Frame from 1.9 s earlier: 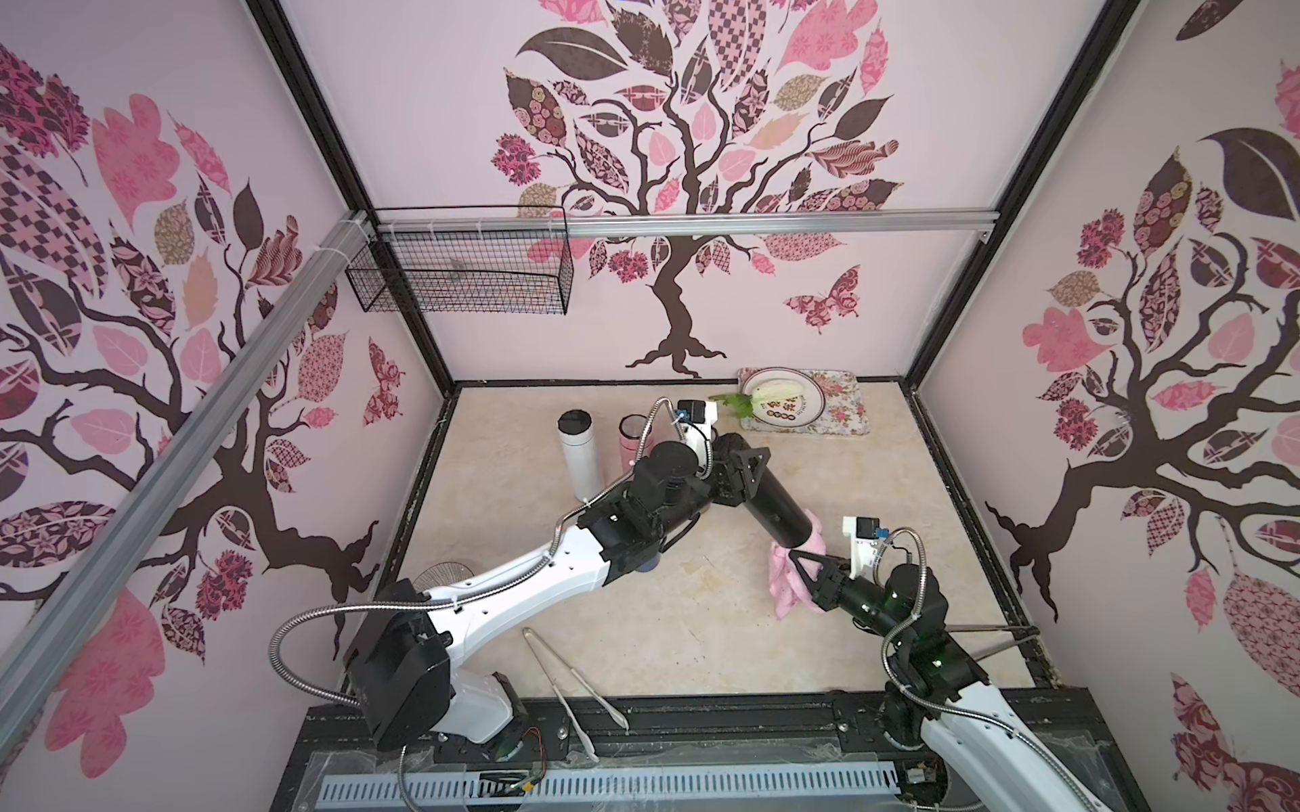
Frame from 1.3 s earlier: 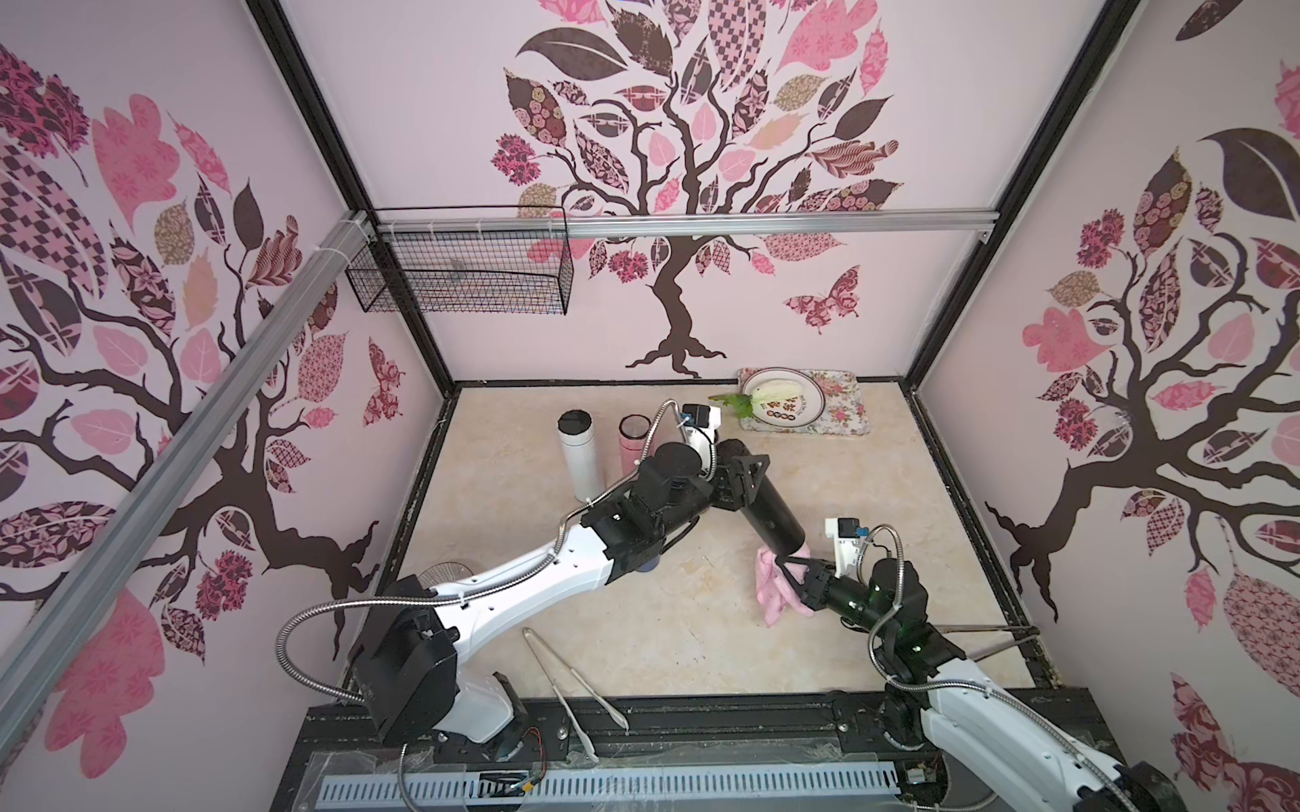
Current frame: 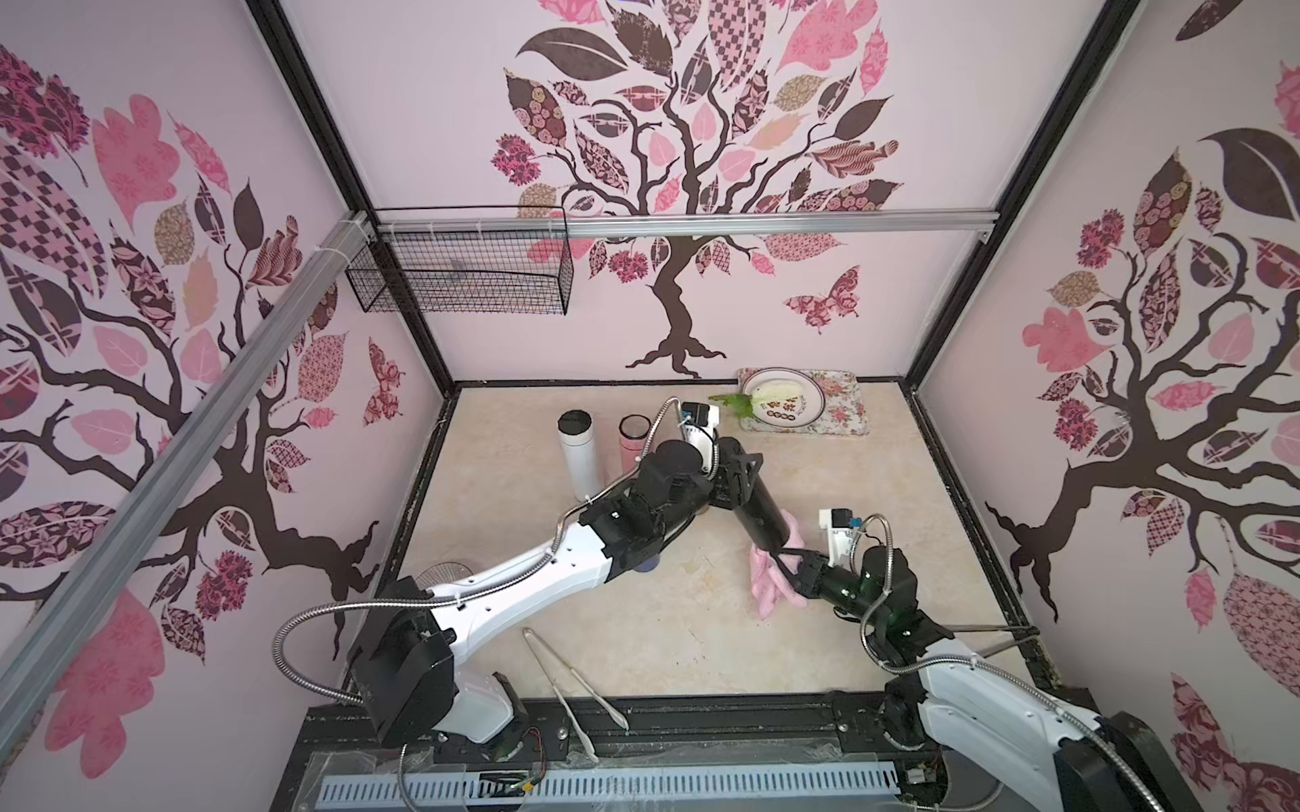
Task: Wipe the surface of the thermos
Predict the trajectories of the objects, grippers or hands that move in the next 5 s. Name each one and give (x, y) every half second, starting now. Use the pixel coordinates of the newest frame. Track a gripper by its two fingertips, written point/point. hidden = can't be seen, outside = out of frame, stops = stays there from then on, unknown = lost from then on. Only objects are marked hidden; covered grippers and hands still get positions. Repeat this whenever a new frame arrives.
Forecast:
black thermos: (754, 495) (762, 483) (747, 487) (743, 489) (762, 479) (750, 481) (774, 455) stops
pink cloth: (776, 568) (770, 572) (782, 552) (780, 546) (778, 554) (803, 503) (831, 495) (828, 496) (825, 497) stops
left gripper: (735, 495)/(762, 461) (745, 483)/(772, 449) (731, 487)/(762, 453) (727, 489)/(758, 455) (745, 475)/(778, 445) (738, 477)/(772, 450) (762, 445)/(796, 428) (760, 432)/(795, 422) (762, 432)/(796, 422) (770, 431)/(809, 432) (772, 419)/(811, 411)
right gripper: (774, 548)/(780, 558) (764, 544)/(770, 554) (776, 538)/(782, 548) (774, 534)/(780, 544) (774, 536)/(780, 546) (799, 492)/(803, 504) (829, 483)/(829, 495) (826, 481)/(826, 494) (823, 483)/(823, 495) stops

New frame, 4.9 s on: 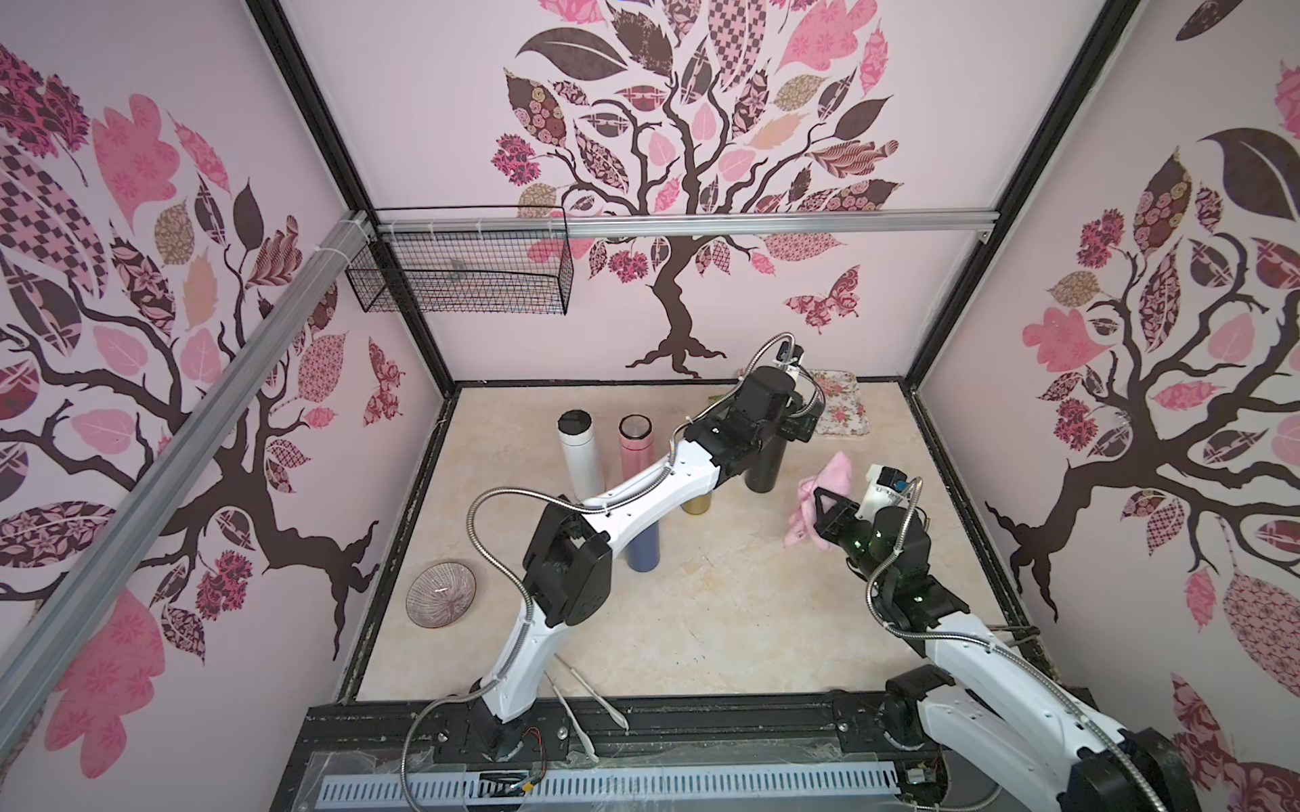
gold thermos: (699, 469) (699, 469) (699, 469) (699, 469) (699, 470) (701, 477) (708, 491) (725, 525) (717, 528) stops
pink cloth: (819, 501) (817, 514) (802, 528) (797, 529) (793, 536) (788, 547) (777, 559) (749, 571) (745, 566) (747, 571) (756, 558)
left gripper: (778, 418)/(821, 414) (747, 422)/(774, 400) (701, 432)/(737, 428) (693, 442)/(732, 442) (688, 450)/(727, 450) (687, 457)/(725, 457) (692, 472)/(728, 471) (711, 508)/(745, 504) (701, 512)/(735, 508) (702, 515)/(736, 510) (709, 522)/(745, 518)
right gripper: (817, 487)/(817, 499) (808, 501)/(810, 514) (795, 515)/(799, 525) (790, 515)/(794, 525) (787, 522)/(791, 532) (780, 533)/(785, 543) (768, 545)/(774, 555) (742, 557)/(748, 567) (737, 552)/(743, 562) (736, 558)/(742, 569) (739, 544)/(745, 554)

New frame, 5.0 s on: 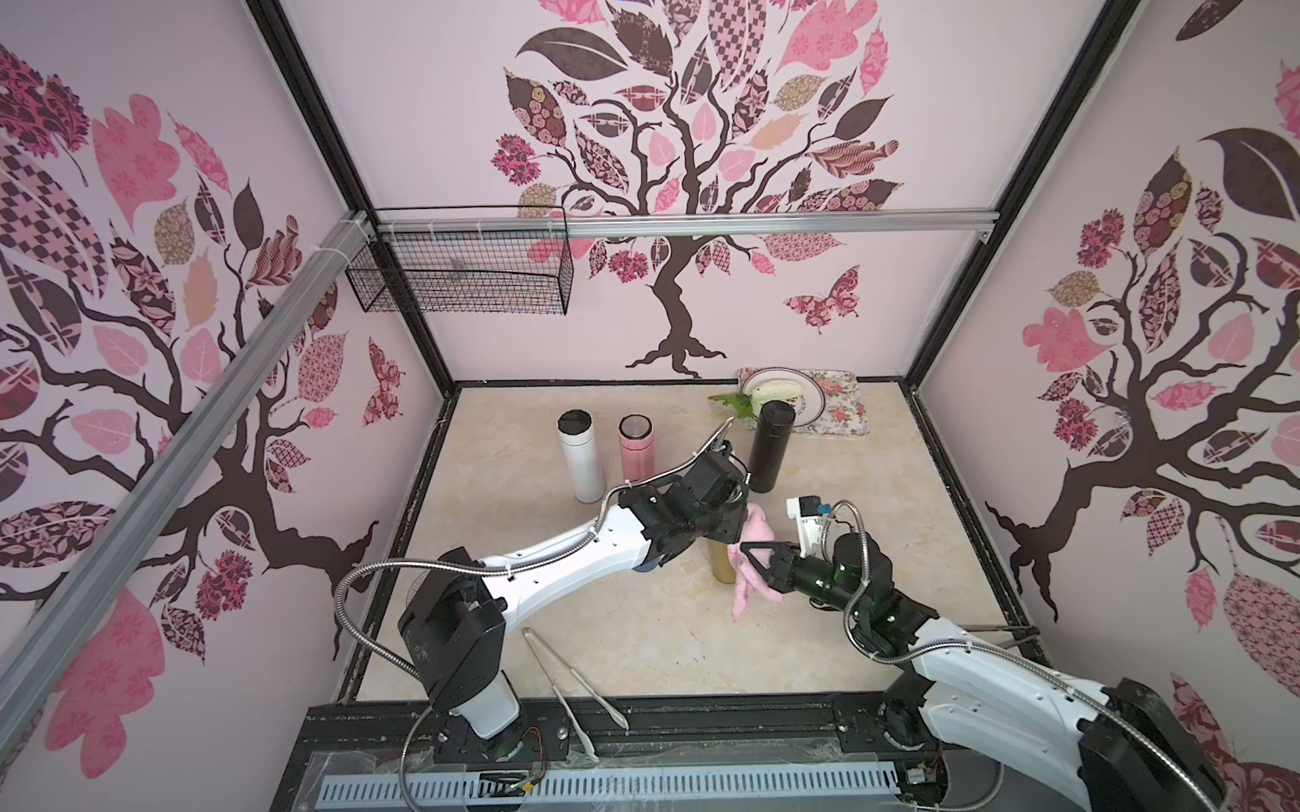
gold thermos: (723, 536) (729, 540) (731, 544) (735, 544) (739, 542) (740, 541) (741, 544) (741, 559) (739, 559) (732, 553) (741, 542)
pink cloth: (756, 558) (762, 589) (766, 589) (739, 587) (750, 583) (749, 573) (768, 573) (771, 529) (777, 576) (773, 590) (764, 580)
left gripper: (709, 522)/(745, 518) (717, 528)/(756, 522) (721, 536)/(760, 526) (723, 534)/(762, 522) (727, 528)/(766, 516) (726, 527)/(764, 515) (723, 537)/(759, 523) (725, 569)/(758, 547) (723, 569)/(757, 549) (718, 560)/(751, 541) (728, 537)/(764, 522)
right gripper: (739, 544)/(745, 554) (747, 572)/(754, 583) (754, 572)/(760, 583) (731, 558)/(737, 566) (741, 558)/(745, 568) (742, 550)/(747, 560) (755, 558)/(761, 568) (755, 520)/(759, 530) (761, 562)/(767, 572) (758, 576)/(764, 586) (751, 564)/(757, 574)

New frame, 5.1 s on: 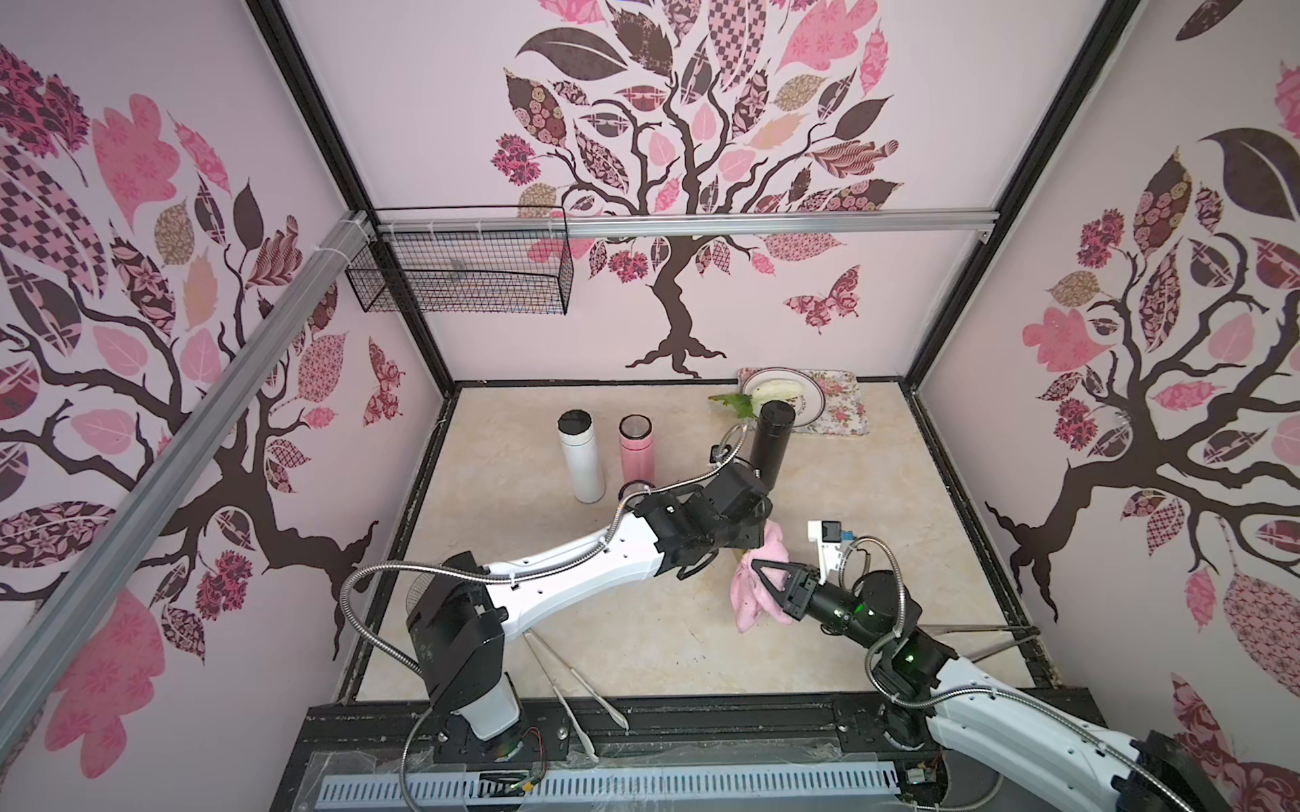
gold thermos: (743, 540) (743, 532) (751, 528) (753, 527) (741, 534) (727, 548) (722, 556) (721, 562) (735, 576) stops
pink cloth: (762, 577) (762, 589) (749, 586) (749, 581) (762, 583) (763, 576) (755, 534) (754, 572) (727, 528) (728, 525) (738, 531)
left gripper: (731, 532)/(768, 518) (727, 522)/(764, 510) (732, 519)/(768, 506) (734, 517)/(770, 503) (727, 527)/(763, 514) (715, 554)/(749, 536) (710, 578)/(743, 553) (707, 585)/(741, 560) (717, 600)/(755, 577) stops
right gripper: (750, 560)/(756, 570) (752, 574)/(758, 585) (738, 568)/(742, 578) (737, 561)/(741, 571) (752, 564)/(756, 574) (752, 562)/(756, 572) (743, 525)/(747, 535) (741, 556)/(747, 566) (723, 526)/(727, 536) stops

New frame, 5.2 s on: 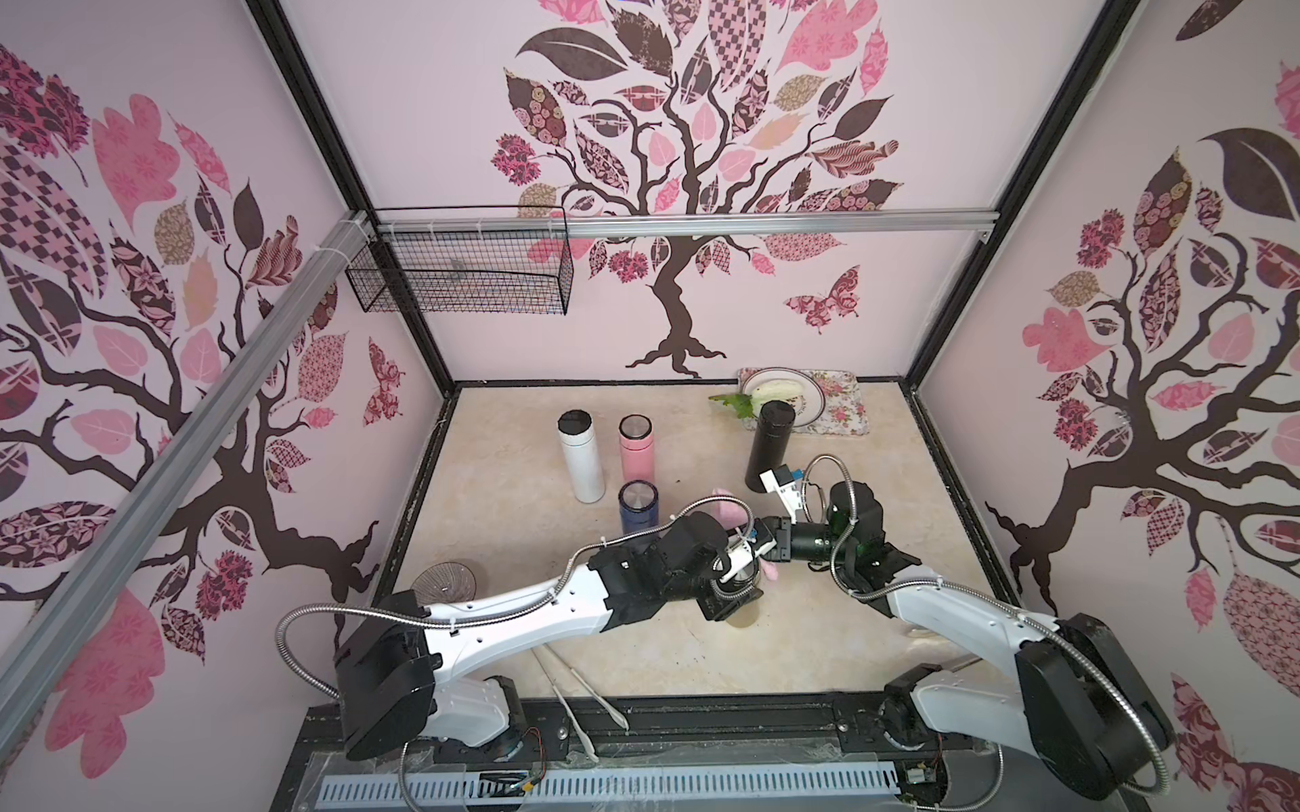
gold thermos: (737, 581) (726, 557) (718, 540) (723, 541) (726, 549) stops
pink cloth: (741, 534) (744, 573) (739, 597) (739, 595) (767, 547) (766, 514) (756, 519) (759, 528) (756, 522) (752, 513) (762, 524)
left gripper: (721, 605)/(760, 585) (713, 576)/(748, 555) (708, 553)/(740, 533) (713, 554)/(745, 533) (716, 568)/(750, 546) (716, 580)/(752, 555) stops
right gripper: (733, 530)/(737, 540) (733, 566)/(738, 575) (728, 587)/(734, 595) (731, 583)/(737, 592) (760, 538)/(765, 549) (759, 509)/(762, 521) (745, 514)/(748, 526) (742, 522)/(746, 533) (742, 517)/(745, 527) (743, 509)/(745, 519) (747, 520)/(751, 530)

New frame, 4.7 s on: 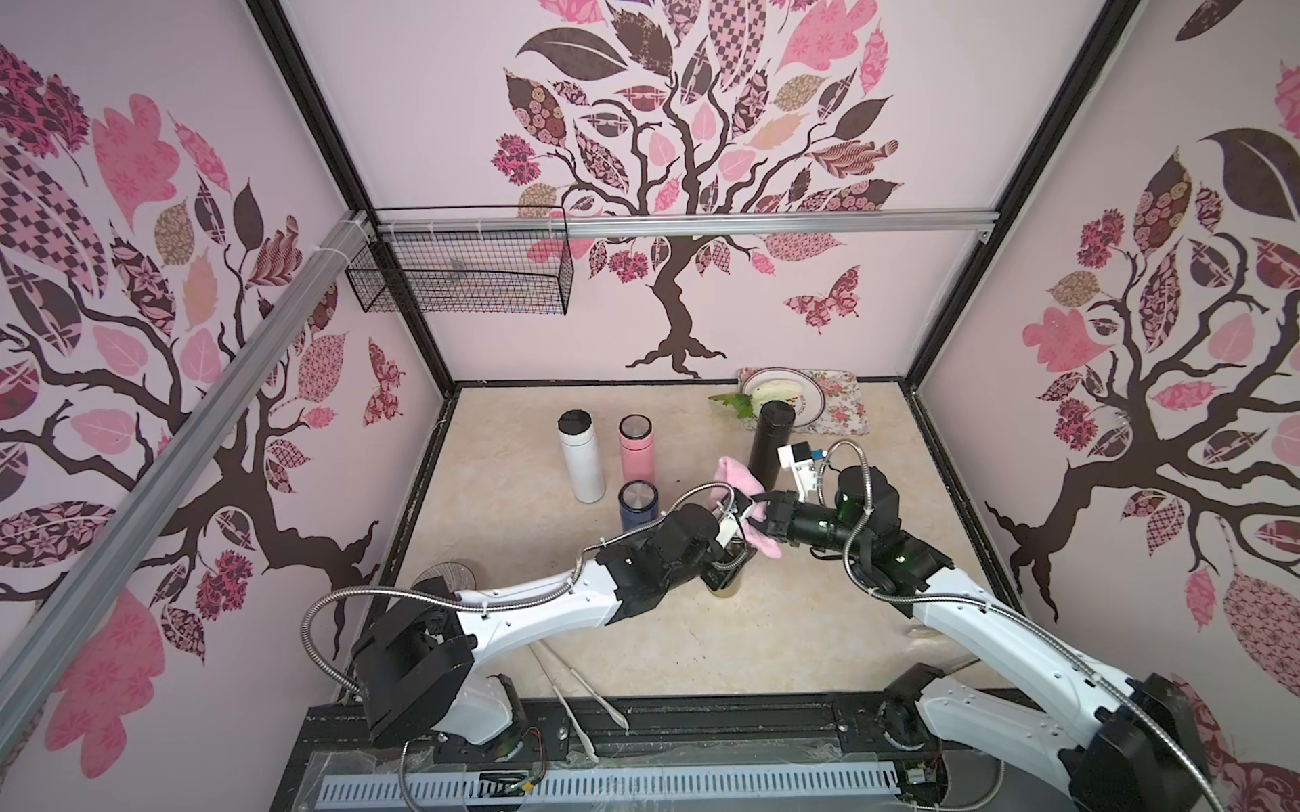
gold thermos: (725, 554) (725, 553) (724, 549) (728, 550) (732, 547) (742, 521) stops
pink cloth: (745, 505) (765, 527) (757, 512) (772, 502) (784, 556) (778, 579) (775, 582) (780, 581) (775, 582) (767, 584) (758, 599)
left gripper: (713, 581)/(750, 556) (714, 579)/(749, 553) (712, 572)/(747, 549) (718, 575)/(754, 548) (721, 558)/(755, 536) (724, 526)/(756, 496) (734, 518)/(762, 481) (730, 521)/(758, 485) stops
right gripper: (739, 501)/(741, 514) (746, 523)/(750, 533) (739, 505)/(743, 515) (762, 496)/(766, 506) (775, 548)/(779, 558) (772, 566)/(777, 576) (769, 564)/(775, 574) (772, 567)/(778, 577) (767, 568)/(773, 578) (759, 569)/(765, 579) (747, 581)/(754, 591)

